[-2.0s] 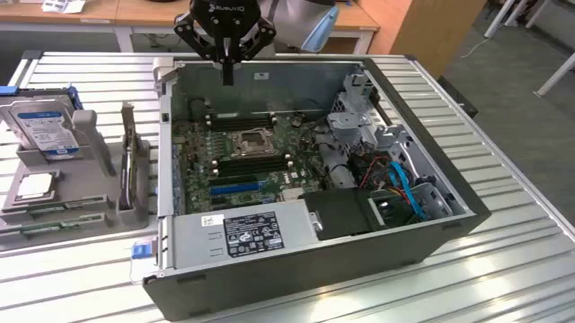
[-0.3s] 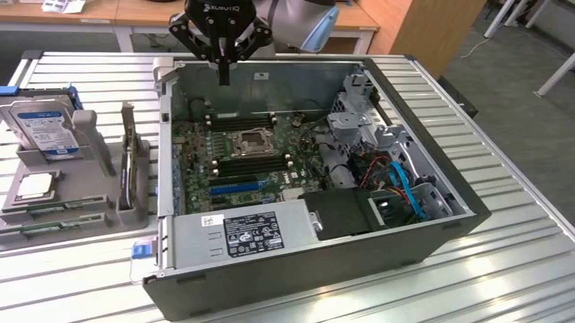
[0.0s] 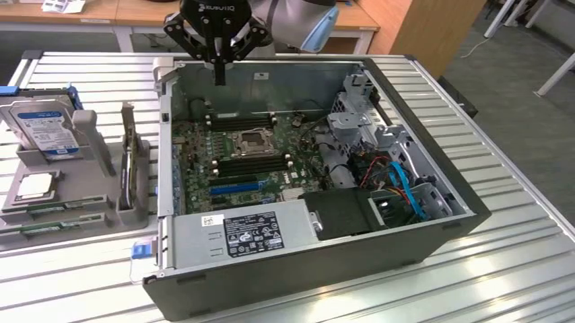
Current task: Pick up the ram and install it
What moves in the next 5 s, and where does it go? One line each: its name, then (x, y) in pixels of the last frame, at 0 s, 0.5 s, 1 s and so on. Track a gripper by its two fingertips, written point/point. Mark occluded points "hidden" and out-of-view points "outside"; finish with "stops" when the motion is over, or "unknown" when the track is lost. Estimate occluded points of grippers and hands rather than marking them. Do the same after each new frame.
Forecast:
gripper: (221, 86)/(221, 86) (213, 86)/(213, 86) (205, 86)/(204, 86) (195, 86)/(194, 86) (185, 87)/(185, 87) (176, 87)/(176, 87) (168, 87)/(168, 87) (160, 87)/(160, 87) (151, 88)/(151, 88) (142, 88)/(142, 88) (133, 88)/(133, 88)

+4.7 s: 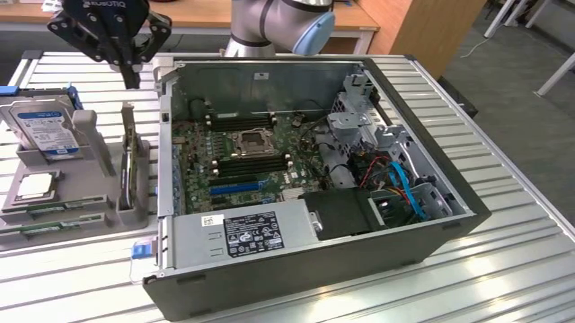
gripper: (139, 88)/(138, 88) (130, 88)/(130, 88) (122, 89)/(122, 89) (114, 89)/(114, 89) (104, 89)/(104, 89) (93, 89)/(93, 89) (82, 90)/(82, 90) (71, 90)/(71, 90) (60, 91)/(60, 91) (51, 91)/(51, 91) (41, 92)/(41, 92)

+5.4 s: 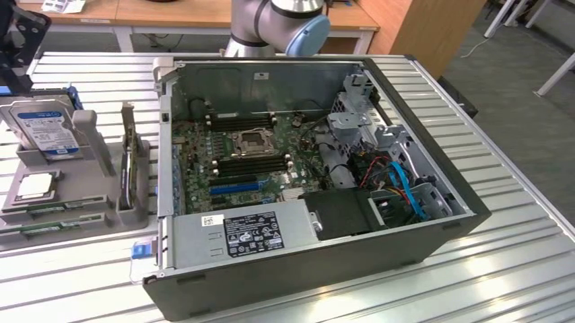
gripper: (34, 92)/(34, 92) (26, 93)/(26, 93) (24, 93)/(24, 93) (24, 93)/(24, 93) (24, 94)/(23, 94) (22, 96)/(22, 96) (21, 99)/(21, 99) (20, 102)/(19, 102) stops

